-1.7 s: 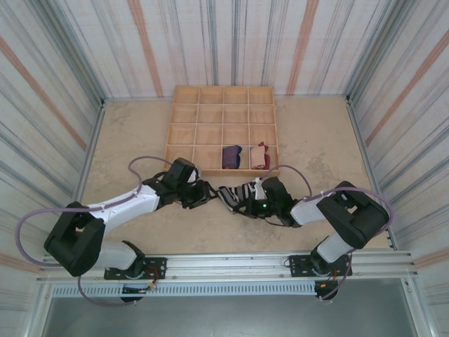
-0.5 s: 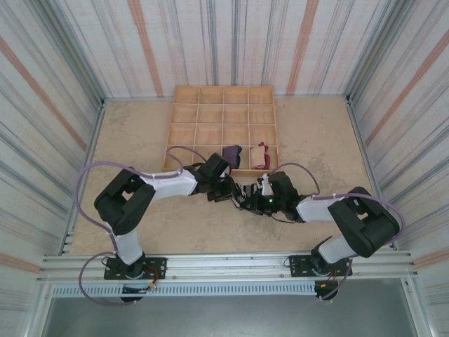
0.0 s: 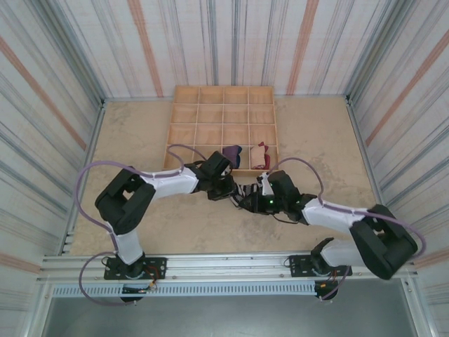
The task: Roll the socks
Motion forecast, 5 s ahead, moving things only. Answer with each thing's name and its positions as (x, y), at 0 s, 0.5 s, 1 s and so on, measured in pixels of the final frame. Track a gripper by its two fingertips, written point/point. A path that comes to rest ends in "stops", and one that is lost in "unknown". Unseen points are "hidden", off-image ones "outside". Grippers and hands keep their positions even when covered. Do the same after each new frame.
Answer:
black and white striped socks: (246, 195) (245, 201) (244, 204) (243, 203) (240, 206) (237, 209) (237, 209) (238, 209) (238, 208) (234, 207) (228, 206)
robot's left gripper: (233, 194)/(234, 194) (225, 206)/(227, 205) (225, 209)/(226, 208) (221, 209)/(225, 207) (210, 193)/(222, 188) (225, 193)/(235, 193) (213, 215)/(227, 209) (219, 213)/(229, 204) (228, 207)/(229, 207) (211, 211)/(212, 209) (205, 212)/(206, 211)
robot's right gripper: (240, 204)/(247, 205) (227, 216)/(240, 207) (223, 214)/(231, 207) (227, 211)/(227, 211) (237, 212)/(237, 212) (235, 216)/(235, 216) (235, 214)/(235, 214) (235, 213)/(235, 213) (231, 213)/(235, 212) (216, 219)/(227, 209) (212, 219)/(217, 214)

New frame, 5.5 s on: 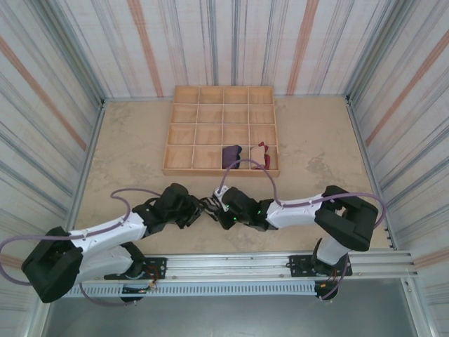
black and white striped socks: (222, 206) (230, 204) (237, 203) (239, 204) (242, 204) (241, 205) (238, 207) (236, 209) (226, 209) stops
robot's left gripper: (200, 213)/(206, 205) (194, 215)/(202, 206) (208, 208)/(219, 201) (222, 201)/(230, 197) (228, 199)/(229, 198) (229, 201)/(230, 200) (228, 203)/(230, 203) (224, 205)/(226, 205) (212, 211)/(214, 210) (210, 213)/(211, 212) (208, 213)/(210, 212)
robot's right gripper: (217, 213)/(218, 212) (228, 207)/(229, 207) (232, 208)/(232, 209) (233, 208)/(233, 209) (234, 207)/(235, 208) (249, 204)/(258, 206) (252, 209)/(260, 209) (244, 198)/(244, 198) (226, 195)/(239, 191) (224, 218)/(237, 208) (210, 221)/(216, 214)

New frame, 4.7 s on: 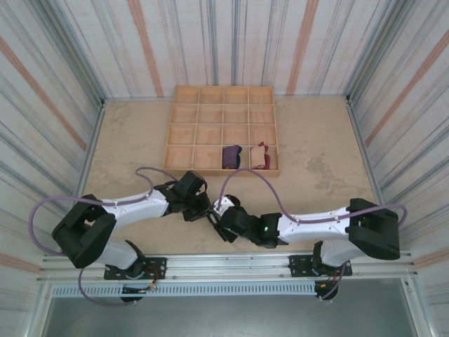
black and white striped socks: (224, 211) (222, 207) (225, 205) (229, 203) (232, 201) (228, 198) (226, 200) (227, 198) (232, 199) (237, 198) (241, 199)
robot's left gripper: (210, 213)/(211, 212) (207, 212)/(209, 211) (202, 212)/(215, 203) (207, 209)/(220, 202) (220, 202)/(223, 201) (213, 199)/(214, 198) (212, 206)/(213, 206) (205, 208)/(217, 202) (214, 203)/(225, 198) (229, 198)/(232, 198) (233, 197)/(235, 197)
robot's right gripper: (215, 224)/(227, 211) (212, 218)/(214, 216) (220, 208)/(222, 207) (225, 207)/(227, 208) (227, 205)/(229, 206) (220, 205)/(234, 203) (217, 214)/(229, 204) (226, 205)/(227, 205) (237, 204)/(237, 205) (238, 204)/(240, 206) (241, 191)/(255, 197)

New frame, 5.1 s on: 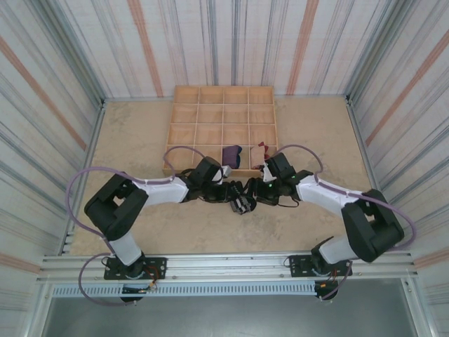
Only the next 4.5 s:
black and white striped socks: (242, 199) (240, 199) (224, 179) (207, 158) stops
robot's left gripper: (234, 198)/(236, 198) (235, 199)/(236, 199) (200, 181)/(220, 178) (170, 194)/(191, 186) (167, 199)/(188, 192) (161, 193)/(183, 186) (146, 172)/(168, 164) (144, 171)/(167, 172) (140, 157)/(163, 158) (140, 155)/(163, 157)
robot's right gripper: (241, 194)/(256, 199) (239, 202)/(244, 203) (227, 180)/(228, 181) (202, 155)/(203, 156) (204, 162)/(205, 163) (194, 159)/(209, 165) (202, 152)/(224, 155) (270, 153)/(294, 155) (296, 159)/(319, 161) (299, 156)/(322, 158)

